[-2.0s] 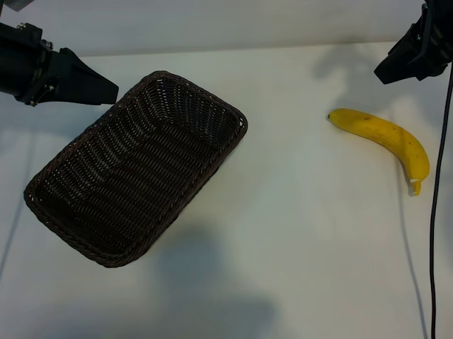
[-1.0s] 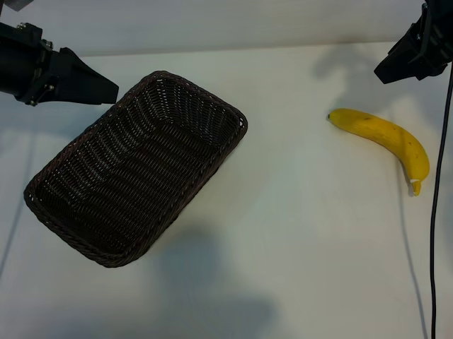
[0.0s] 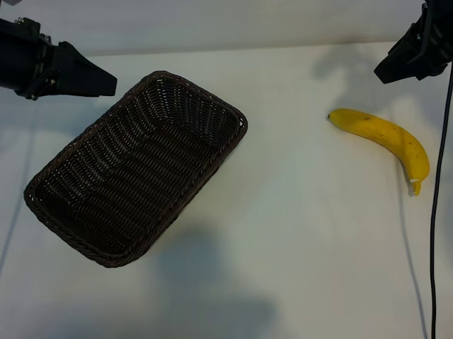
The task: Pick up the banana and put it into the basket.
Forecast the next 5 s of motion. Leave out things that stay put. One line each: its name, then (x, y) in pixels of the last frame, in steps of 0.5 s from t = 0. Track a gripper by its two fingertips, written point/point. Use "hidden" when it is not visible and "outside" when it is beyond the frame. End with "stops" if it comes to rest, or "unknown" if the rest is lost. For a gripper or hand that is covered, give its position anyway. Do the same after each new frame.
robot's left gripper: (99, 88)/(114, 87) (97, 104)/(113, 99) (34, 110)/(58, 106) outside outside outside/(22, 189) outside/(26, 188) (13, 232)/(38, 213) (24, 224)/(46, 205) (40, 224)/(60, 205) (62, 229)/(81, 210)

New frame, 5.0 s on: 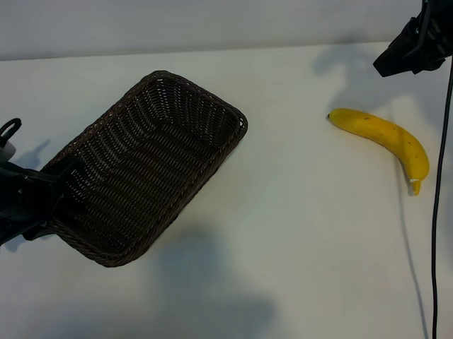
dark brown wicker basket: (134, 168) (138, 166) (146, 149) (151, 132) (150, 114) (151, 97) (185, 98) (218, 99) (242, 102) (233, 113) (224, 125)
robot's left gripper: (62, 228)/(80, 210) (67, 224)/(76, 216) (72, 224)/(82, 216) (61, 158)/(71, 149) (51, 151)/(61, 142) (58, 156)/(68, 147) (106, 152)/(116, 144) (152, 143)/(162, 135) (147, 140)/(158, 134) (128, 127)/(139, 126) (127, 104)/(138, 105)

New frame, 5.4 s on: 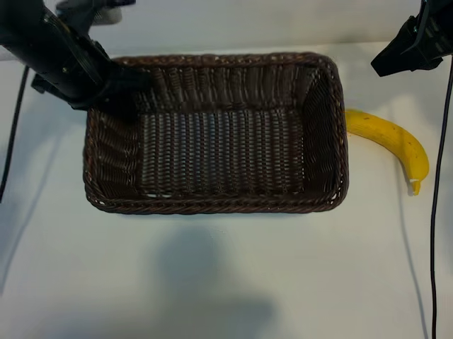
dark brown wicker basket: (217, 133) (234, 149) (244, 151) (246, 146) (248, 157) (248, 161) stops
robot's left gripper: (124, 114)/(135, 115) (150, 147)/(160, 146) (160, 153)/(170, 152) (165, 137)/(175, 136) (169, 154)/(179, 153) (170, 154)/(179, 154) (169, 153)/(181, 153) (166, 154)/(190, 152) (164, 148)/(189, 146) (140, 106)/(168, 106) (132, 84)/(161, 84)

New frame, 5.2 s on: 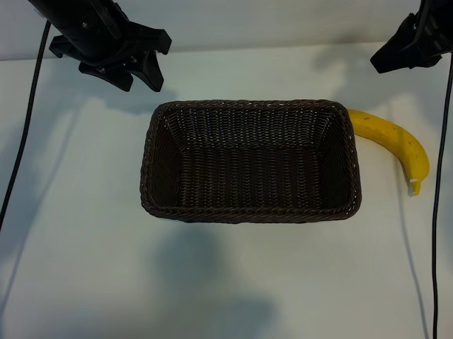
robot's left gripper: (132, 84)/(161, 84) (130, 71)/(159, 72) (134, 126)/(161, 127) (105, 142)/(130, 139) (105, 139)/(129, 136) (105, 139)/(129, 136) (105, 139)/(129, 136) (105, 139)/(129, 136) (105, 139)/(129, 136) (105, 137)/(129, 135) (105, 135)/(129, 132)
robot's right gripper: (377, 64)/(392, 50) (377, 64)/(392, 50) (377, 64)/(392, 50) (377, 60)/(392, 46) (377, 59)/(392, 46) (375, 58)/(391, 45) (432, 76)/outside (424, 83)/outside (406, 107)/(435, 95) (397, 115)/(424, 103) (394, 128)/(416, 114)

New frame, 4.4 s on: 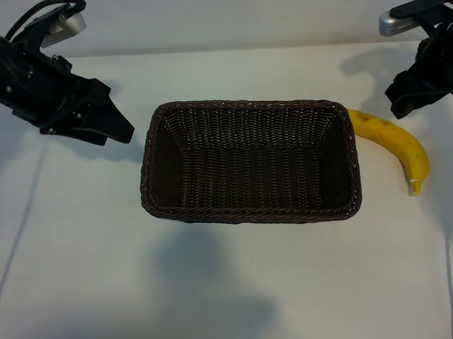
yellow banana: (388, 140) (388, 140) (388, 140) (379, 143) (380, 137) (385, 125) (403, 91) (413, 70) (391, 70) (330, 82) (281, 103)
robot's right gripper: (397, 113)/(425, 101) (395, 128)/(418, 114) (385, 139)/(405, 124) (381, 155)/(399, 141) (382, 153)/(396, 143) (385, 144)/(399, 134) (407, 102)/(424, 90) (421, 79)/(440, 66) (407, 77)/(426, 67) (332, 92)/(350, 79) (281, 110)/(298, 95)

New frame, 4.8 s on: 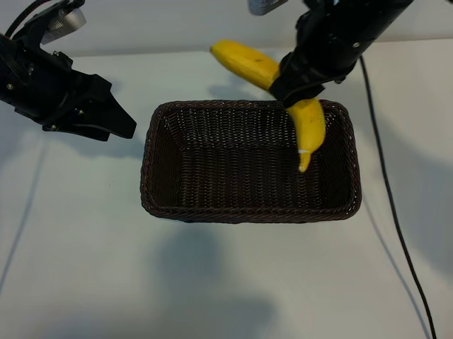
yellow banana: (280, 91) (284, 121) (286, 131) (283, 130) (279, 146) (276, 152) (273, 153) (271, 158) (269, 163) stops
robot's right gripper: (284, 100)/(302, 86) (289, 125)/(299, 105) (295, 138)/(295, 114) (294, 135)/(294, 111) (287, 152)/(288, 130) (283, 158)/(283, 137) (282, 156)/(283, 135) (288, 157)/(290, 129) (290, 154)/(291, 127) (299, 117)/(301, 84) (306, 115)/(310, 83)

